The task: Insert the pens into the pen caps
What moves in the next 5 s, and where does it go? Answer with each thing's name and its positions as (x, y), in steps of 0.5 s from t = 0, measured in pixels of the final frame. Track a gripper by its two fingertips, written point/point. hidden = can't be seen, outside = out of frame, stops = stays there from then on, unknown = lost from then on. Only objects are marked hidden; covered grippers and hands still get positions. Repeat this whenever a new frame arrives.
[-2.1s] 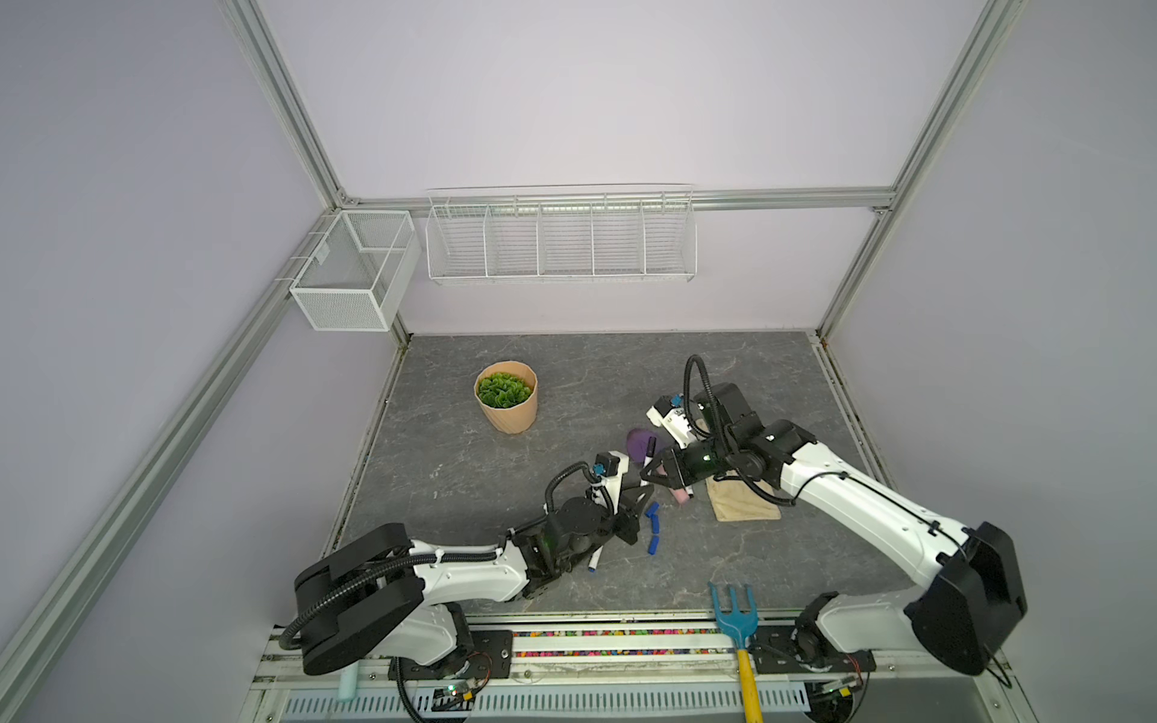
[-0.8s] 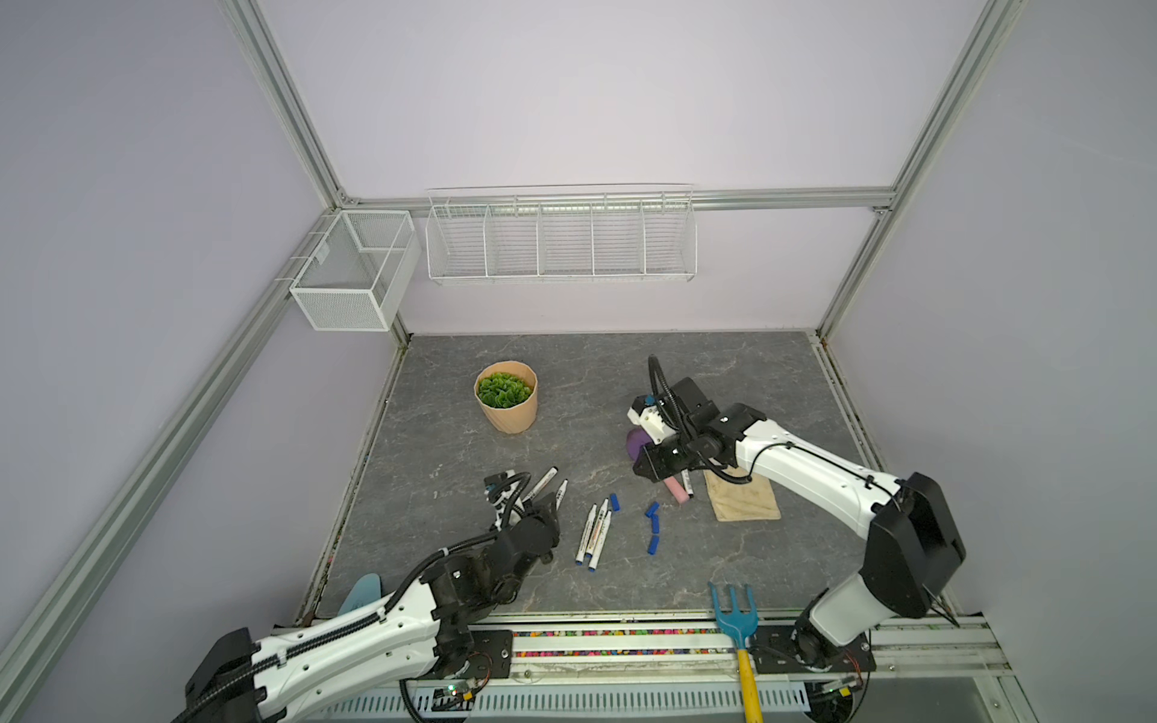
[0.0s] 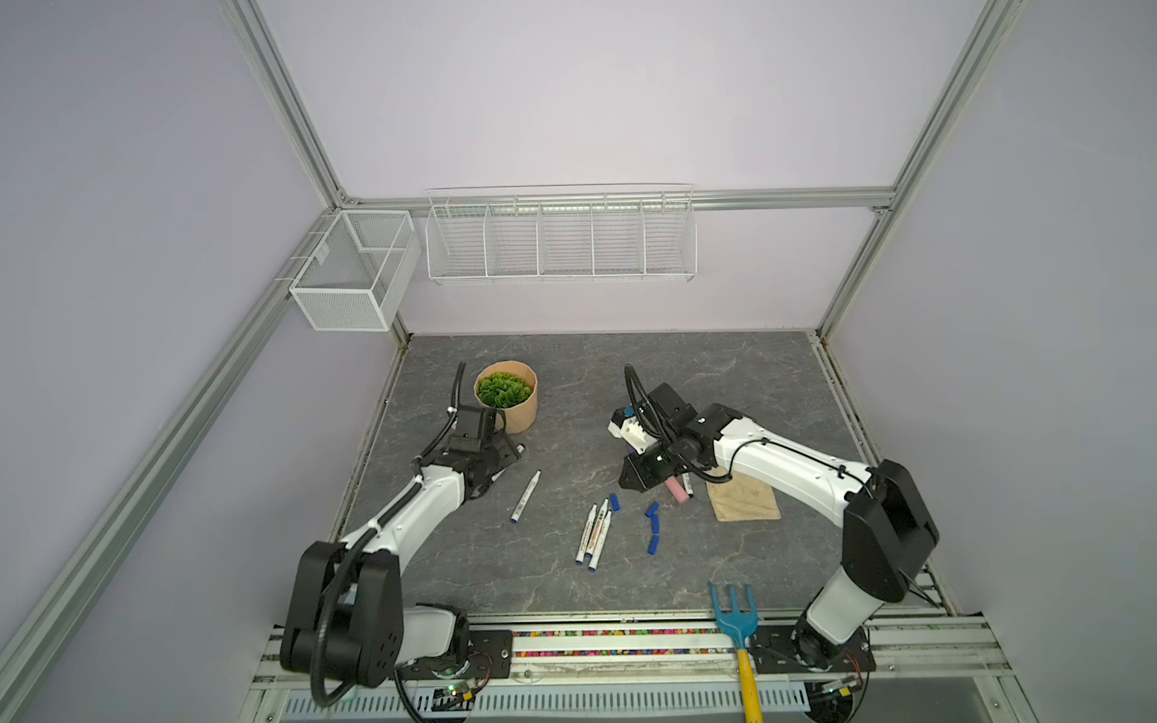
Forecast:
white pen with black tip: (504, 465) hidden hidden hidden hidden (692, 457) (691, 459) (690, 461) (688, 463) (684, 462) (678, 457)
white pen with blue end: (526, 495) (518, 493) (510, 492) (560, 513) (577, 522) stops
black pen cap: hidden hidden hidden (541, 488) (636, 461) (673, 498) (677, 516) (661, 520) (651, 522) stops
robot's left gripper: (485, 464)/(511, 447) (488, 471)/(513, 459) (504, 470)/(521, 463) (536, 473)/(541, 471) (636, 440)/(640, 440) (704, 452)/(708, 453) (702, 459)/(706, 459) (692, 463)/(696, 464) (684, 476)/(688, 477) (677, 476)/(687, 480) (642, 460)/(667, 471)
robot's right gripper: (621, 485)/(626, 482) (633, 492)/(638, 489) (638, 488)/(642, 486) (649, 478)/(654, 476) (687, 462)/(692, 462) (735, 465)/(740, 467) (730, 474)/(737, 477) (706, 457)/(724, 461) (683, 449)/(700, 454) (679, 449)/(683, 451) (680, 435)/(683, 439)

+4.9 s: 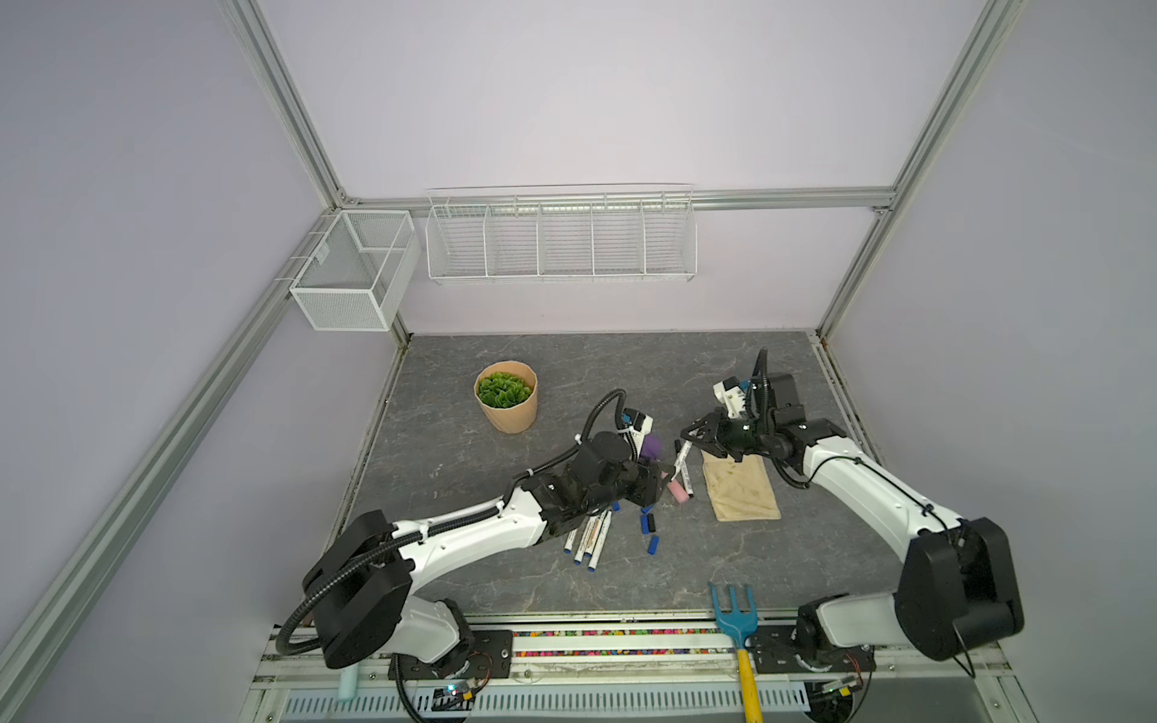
white pen with black tip: (680, 459) (672, 450) (659, 449) (645, 452) (637, 454) stops
robot's left gripper: (651, 463)/(674, 472) (624, 462)/(650, 475) (623, 455)/(648, 469) (626, 452)/(650, 466) (623, 447)/(648, 463) (611, 446)/(635, 466) (608, 446)/(629, 469) (623, 448)/(640, 470) (633, 448)/(646, 466) (637, 445)/(644, 455) (633, 442)/(639, 449)
robot's right gripper: (682, 435)/(685, 437) (674, 425)/(676, 429) (662, 420)/(663, 424) (629, 432)/(628, 437) stops

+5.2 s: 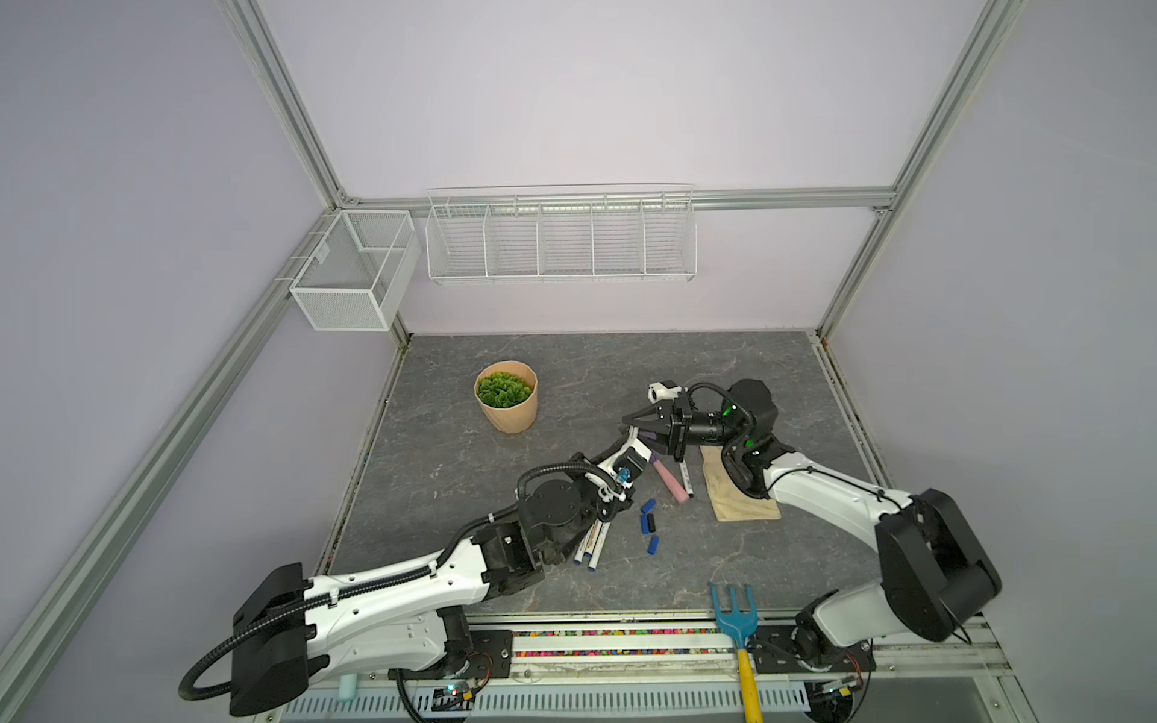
white pen with black tip: (633, 446) (627, 499) (625, 510) (625, 510) (625, 510) (637, 517) (639, 517) hidden hidden hidden hidden
robot's left gripper: (630, 437)/(636, 443) (605, 423)/(607, 424) (592, 457)/(594, 457) (546, 485)/(548, 485) (543, 492)/(546, 492) (543, 490)/(545, 490) (542, 490)/(544, 489) (513, 487)/(515, 487) stops
robot's right gripper: (622, 421)/(621, 431) (657, 422)/(668, 430) (658, 487)/(676, 488) (641, 507)/(659, 498) (617, 485)/(634, 477) (644, 499)/(659, 491) (641, 524)/(661, 502) (637, 538)/(649, 506) (630, 532)/(638, 506) (632, 520)/(638, 504) (634, 506)/(638, 497)

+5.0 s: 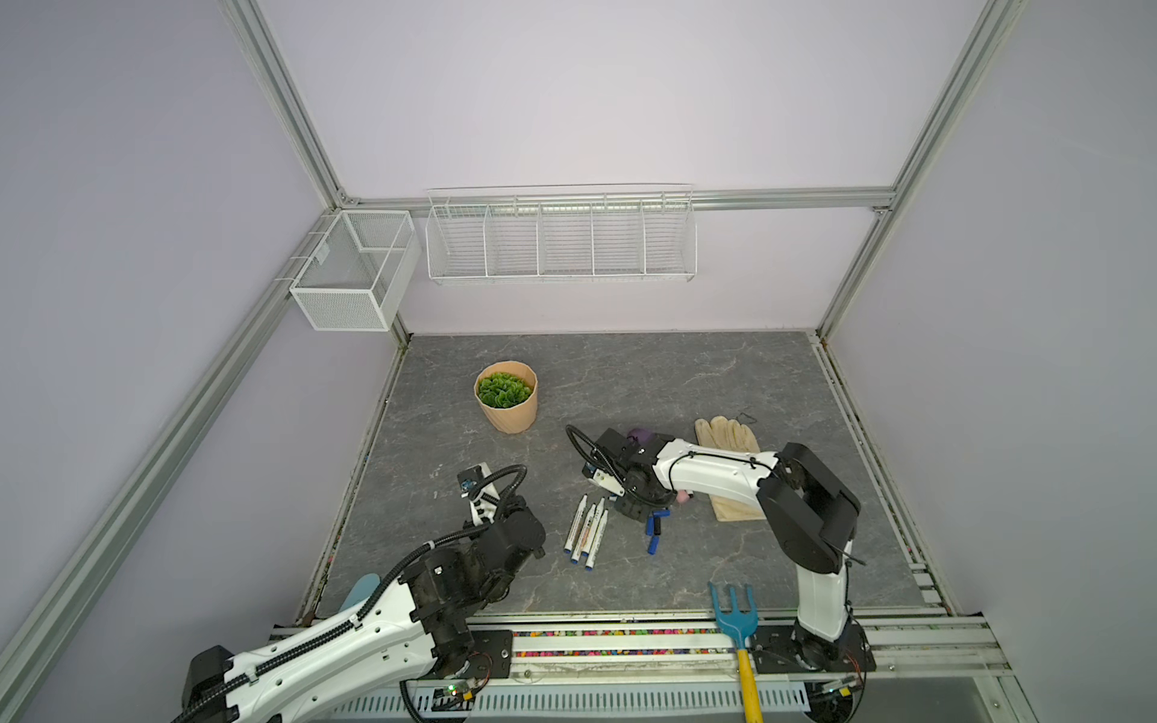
white pen with black tip: hidden hidden (638, 459) (633, 443) (629, 441) (625, 446) (569, 468) (564, 468) (562, 470) (564, 470) (591, 479)
robot's left gripper: (510, 490)/(512, 489) (515, 488)/(517, 488) (555, 483)/(567, 482) (612, 471)/(641, 481) (641, 455)/(655, 461) (631, 460)/(637, 463) (576, 483)/(582, 483) (571, 482)/(577, 482) (570, 484)/(575, 484) (571, 486)/(577, 486) (600, 499)/(606, 501)
robot's right gripper: (634, 506)/(638, 497) (635, 503)/(637, 498) (640, 464)/(644, 460) (629, 444)/(632, 442) (629, 443)/(632, 441) (640, 450)/(651, 445) (659, 543)/(671, 536) (652, 543)/(663, 537) (646, 527)/(656, 522) (653, 523)/(658, 520) (654, 459)/(658, 457)

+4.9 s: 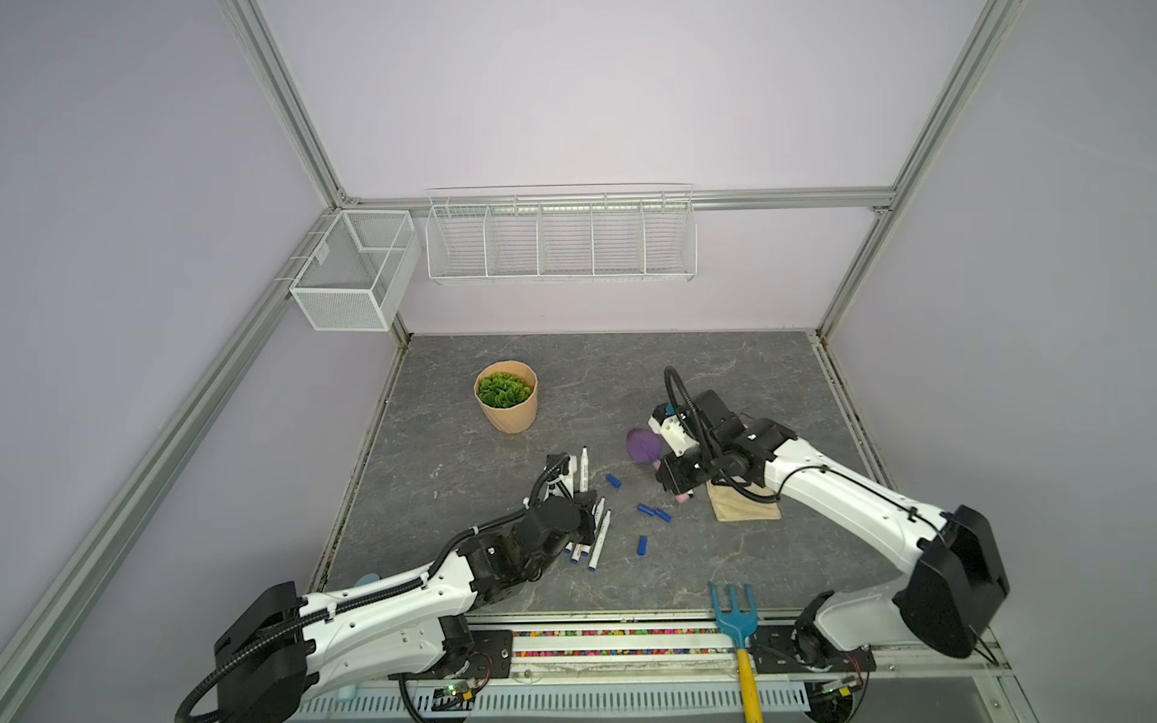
white pen with black tip: (584, 477) (610, 485) (622, 488) (622, 488) (622, 488) (623, 488) (632, 491) (637, 492) (639, 488) (638, 477) (645, 471)
black pen cap: hidden (634, 437) (632, 441) (628, 447) (626, 452) (629, 454) (640, 456) (646, 459) (648, 457) (645, 445) (650, 442)
robot's left gripper: (588, 494)/(593, 495) (621, 506)/(627, 508) (624, 505)/(630, 507) (624, 503)/(630, 506) (624, 502)/(629, 505) (624, 500)/(630, 503) (635, 497)/(641, 500) (640, 502)/(645, 505) (645, 493)/(651, 497) (643, 482)/(648, 484) (651, 475)/(656, 477)
robot's right gripper: (658, 478)/(662, 476) (640, 433)/(643, 432) (629, 432)/(633, 431) (622, 441)/(625, 440) (620, 442)/(624, 440) (622, 450)/(625, 449) (636, 452)/(638, 451) (642, 460)/(645, 459) (642, 456)/(645, 454) (642, 444)/(645, 443) (643, 454)/(649, 454)

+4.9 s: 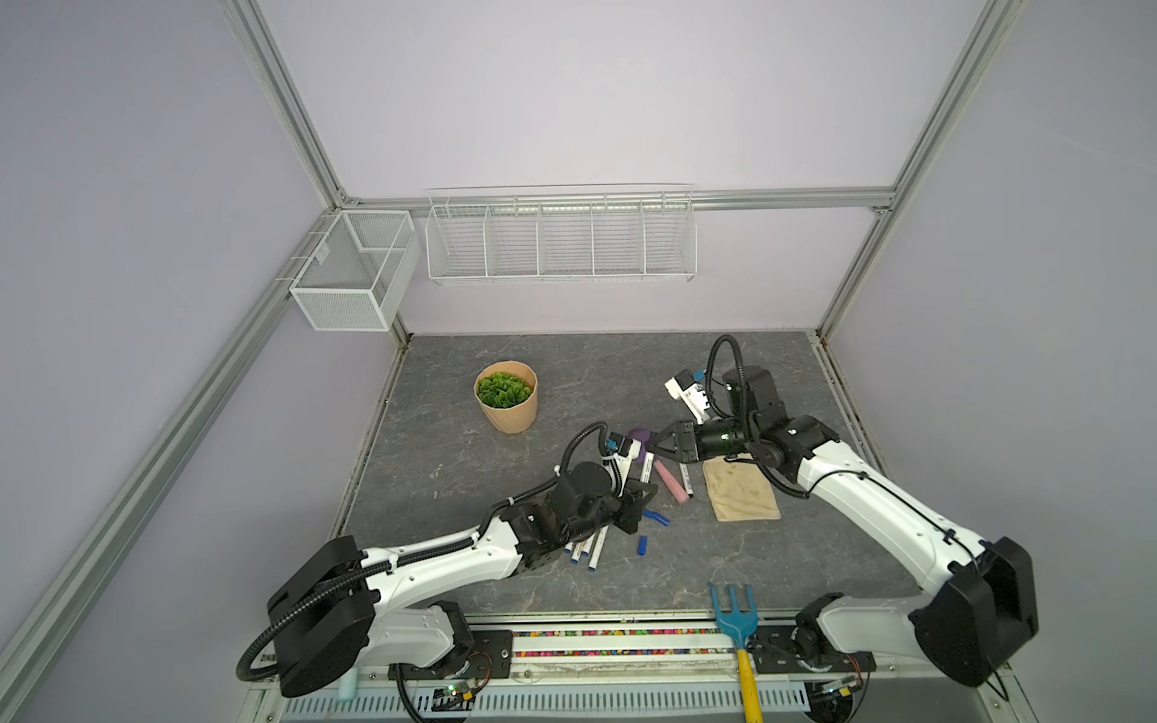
white pen with black tip: (645, 474) (643, 457) (642, 444) (667, 456) (695, 471) stops
black pen cap: (651, 445) (645, 426) (640, 408) (667, 427) (696, 448) stops
robot's left gripper: (650, 484)/(655, 487) (656, 459)/(661, 461) (653, 453)/(658, 455) (641, 453)/(663, 460) (584, 482)/(615, 486) (553, 512)/(585, 513) (559, 525)/(587, 526) (562, 520)/(586, 520) (567, 522)/(586, 522) (571, 523)/(590, 524) (559, 521)/(579, 521)
robot's right gripper: (645, 447)/(650, 447) (645, 451)/(653, 451) (634, 441)/(639, 441) (652, 436)/(655, 436) (693, 461)/(698, 461) (695, 469)/(703, 470) (693, 447)/(707, 448) (695, 449)/(709, 451) stops

